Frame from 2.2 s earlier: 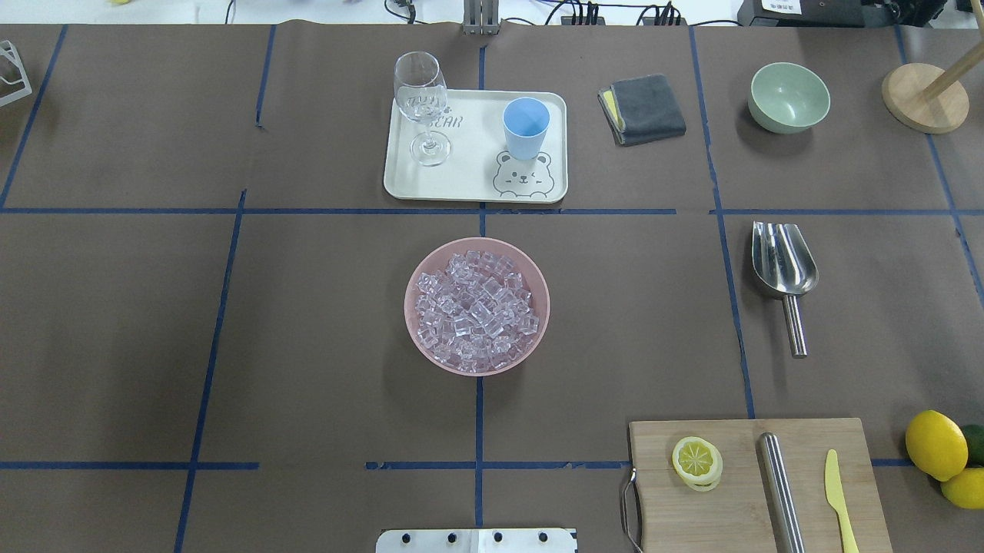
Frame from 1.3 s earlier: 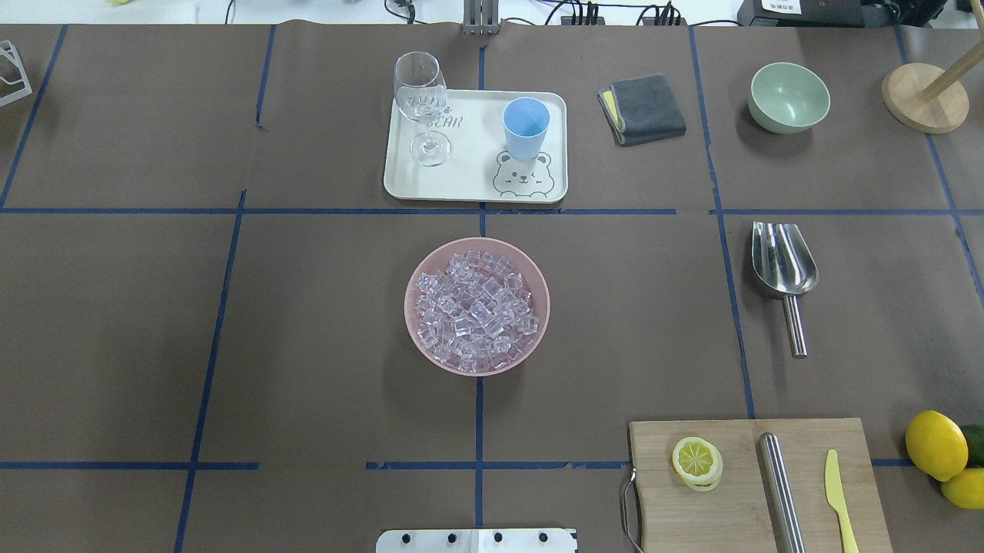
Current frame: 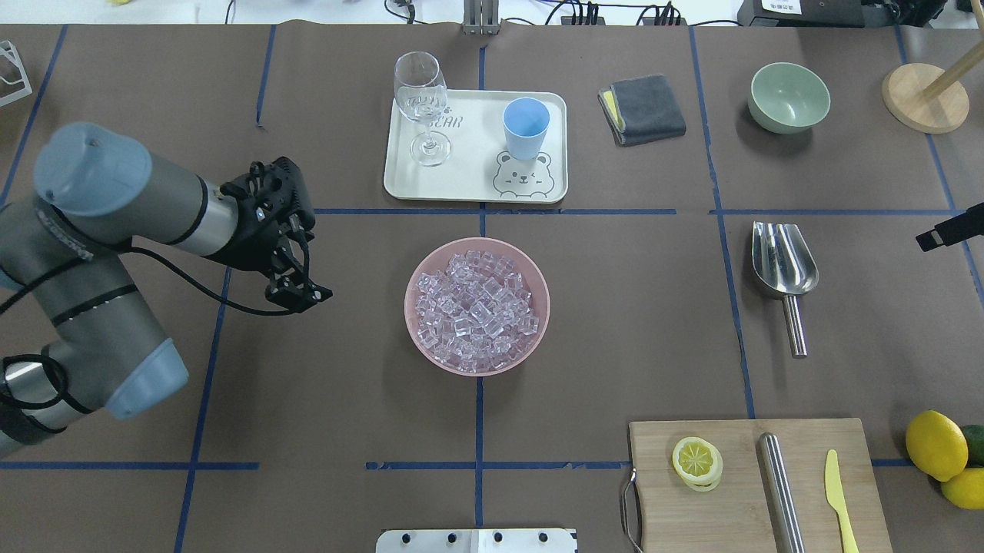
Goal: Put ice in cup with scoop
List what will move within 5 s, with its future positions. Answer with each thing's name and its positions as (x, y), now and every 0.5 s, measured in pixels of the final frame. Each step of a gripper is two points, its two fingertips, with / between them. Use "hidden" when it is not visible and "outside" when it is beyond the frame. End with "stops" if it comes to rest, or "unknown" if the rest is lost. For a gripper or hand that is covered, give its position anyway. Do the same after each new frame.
metal scoop: (786, 276) (786, 276) (786, 276) (786, 276) (786, 276) (787, 276) (788, 276) (790, 275) (756, 270) (713, 263) (670, 256)
robot's left gripper: (313, 243)/(328, 296) (370, 286)/(380, 340) (387, 309)/(392, 363) (389, 311)/(394, 366) (390, 311)/(395, 366) (390, 311)/(395, 366) (389, 310)/(394, 365) (389, 310)/(394, 365) (388, 310)/(393, 365) (391, 309)/(396, 364) (391, 294)/(397, 349)
robot's right gripper: (920, 245)/(967, 226) (903, 261)/(951, 246) (845, 293)/(902, 292) (783, 313)/(847, 321) (761, 329)/(822, 339) (762, 335)/(821, 344) (760, 338)/(814, 346) (777, 339)/(794, 342) (775, 331)/(789, 332) (763, 328)/(777, 327) (716, 324)/(729, 318)

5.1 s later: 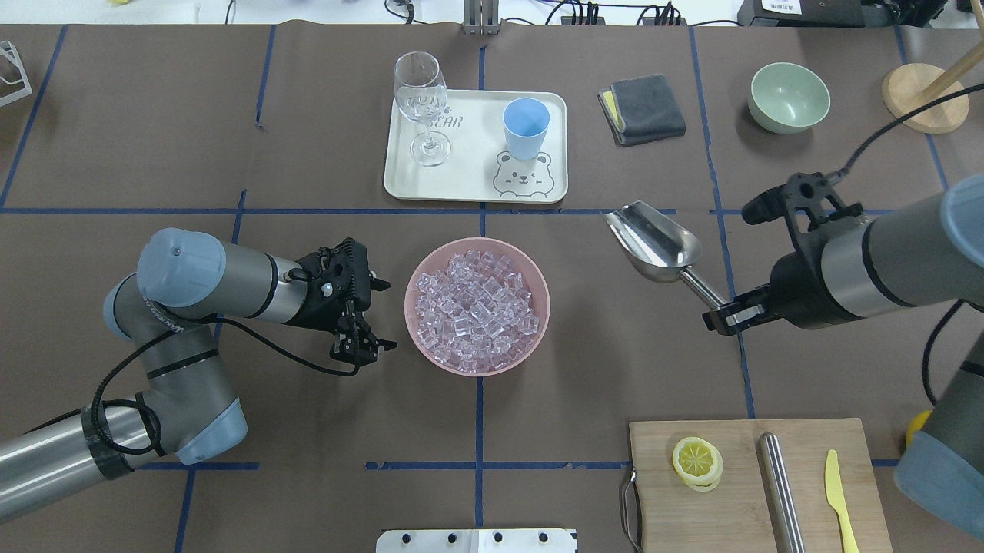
metal scoop: (666, 255) (621, 260) (577, 266) (557, 272) hidden hidden hidden hidden hidden (525, 321) (524, 322)
robot's left gripper: (390, 290)/(395, 346) (393, 270)/(395, 325) (401, 283)/(395, 338) (411, 281)/(405, 336) (415, 281)/(410, 336) stops
robot's right gripper: (708, 322)/(721, 316) (644, 311)/(657, 300) (632, 309)/(644, 297) (617, 299)/(627, 284) (632, 291)/(638, 274) (628, 312)/(632, 295) (618, 326)/(621, 309) (600, 331)/(604, 315) (591, 339)/(596, 324) (605, 349)/(610, 335) (601, 357)/(606, 343)

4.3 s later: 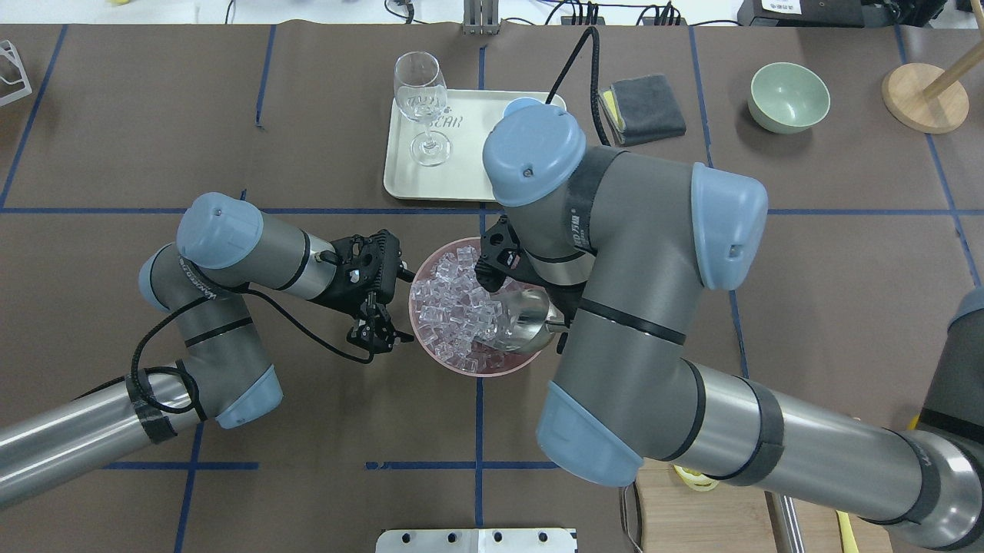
metal scoop: (526, 321) (525, 322) (523, 322) (523, 322) (524, 321) (523, 322) (523, 323) (530, 324) (523, 324) (522, 313) (540, 266)

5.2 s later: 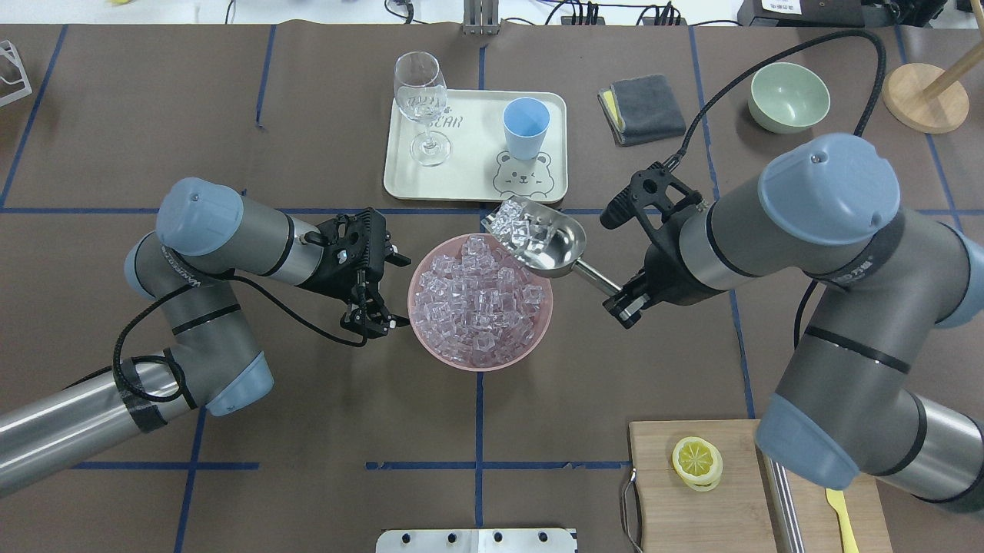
metal scoop: (547, 247) (563, 202) (578, 156) (587, 128) (586, 125) (582, 119) (576, 112) (571, 102) (600, 100) (669, 120) (742, 146)
robot's left gripper: (410, 266)/(408, 322) (406, 262)/(405, 318) (402, 264)/(401, 319) (400, 264)/(399, 319) (399, 264)/(399, 319) (399, 265)/(398, 319) (399, 265)/(398, 320) (397, 265)/(396, 320) (396, 265)/(396, 320) (381, 244)/(382, 299) (288, 191)/(299, 242)
robot's right gripper: (607, 307)/(617, 297) (640, 240)/(650, 231) (639, 188)/(648, 180) (642, 169)/(651, 160) (641, 158)/(650, 149) (634, 144)/(643, 135) (631, 131)/(641, 122) (626, 116)/(635, 107) (648, 103)/(657, 94) (722, 158)/(733, 150) (796, 211)/(811, 207)

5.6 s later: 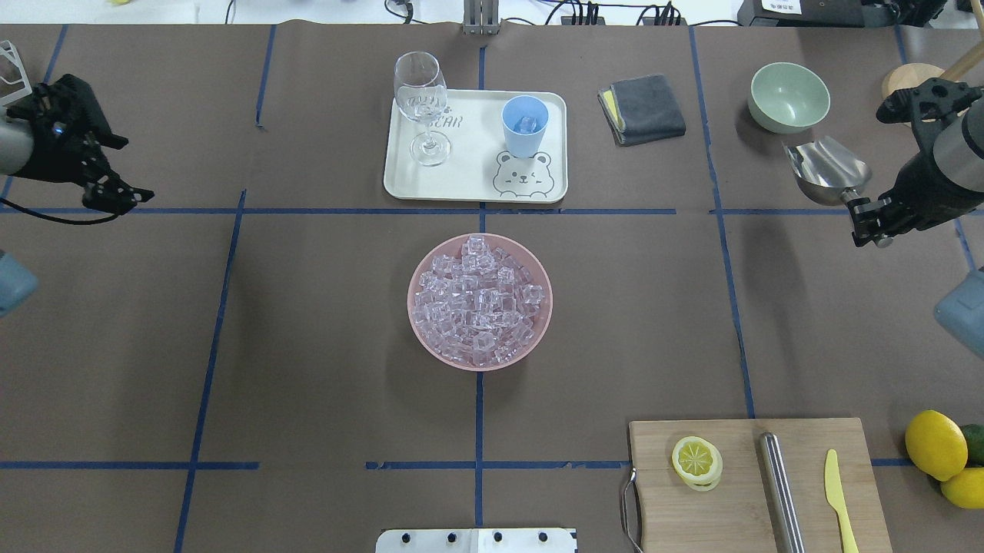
metal scoop: (833, 180) (822, 210) (808, 239) (790, 264) (786, 276) stops
robot's left gripper: (128, 148)/(152, 197) (14, 150)/(59, 184) outside/(25, 190) outside/(17, 196) outside/(13, 199) outside/(9, 200) outside outside outside outside outside
robot's right gripper: (856, 242)/(872, 240) (858, 271)/(873, 269) (819, 306)/(834, 305) (804, 329)/(818, 329) (797, 337)/(822, 335) (788, 326)/(838, 324) (859, 265)/(922, 259) (966, 225)/outside outside stops

